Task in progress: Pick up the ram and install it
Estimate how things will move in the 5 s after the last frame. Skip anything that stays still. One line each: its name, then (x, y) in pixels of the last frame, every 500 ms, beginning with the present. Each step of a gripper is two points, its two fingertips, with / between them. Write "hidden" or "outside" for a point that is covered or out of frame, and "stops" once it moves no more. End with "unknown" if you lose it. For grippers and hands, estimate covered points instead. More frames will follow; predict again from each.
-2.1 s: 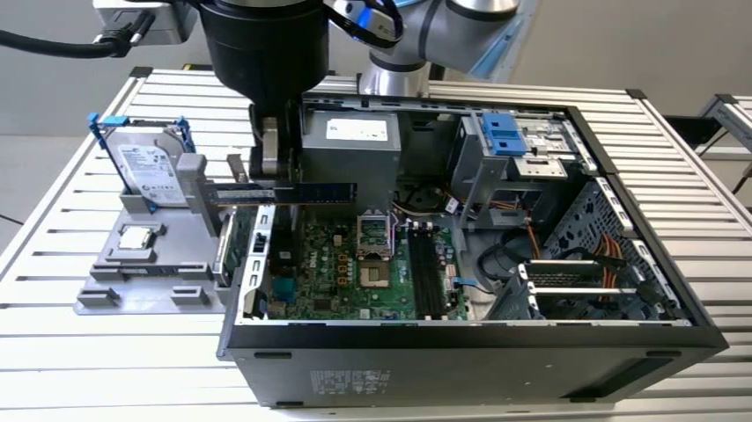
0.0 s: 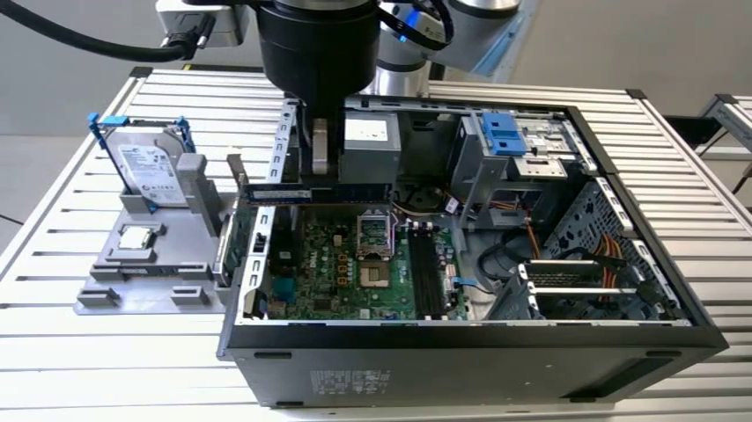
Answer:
blue RAM stick: (317, 195) (326, 195) (334, 195) (343, 195) (351, 195) (360, 195) (368, 195) (377, 195) (384, 195) (391, 195) (396, 195)
gripper: (325, 195)/(325, 195) (333, 195)/(333, 195) (342, 195)/(342, 195) (351, 195)/(351, 195) (358, 195)/(358, 195) (369, 195)/(369, 195) (377, 196)/(377, 196) (384, 196)/(384, 196) (392, 196)/(392, 196) (398, 196)/(398, 196) (406, 196)/(406, 196)

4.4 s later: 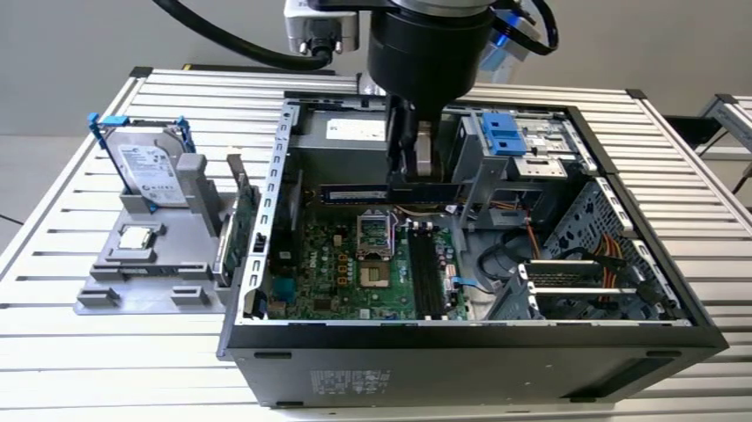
blue RAM stick: (390, 195) (395, 195) (400, 195) (406, 195) (409, 191) (411, 186) (413, 181) (418, 177) (424, 174) (429, 172) (434, 170)
gripper: (397, 196)/(397, 196) (404, 196)/(404, 196) (410, 196)/(410, 196) (412, 196)/(412, 196) (414, 193)/(414, 193) (415, 188)/(415, 188) (417, 181)/(417, 181) (423, 177)/(423, 177) (429, 175)/(429, 175) (434, 173)/(434, 173) (438, 172)/(438, 172)

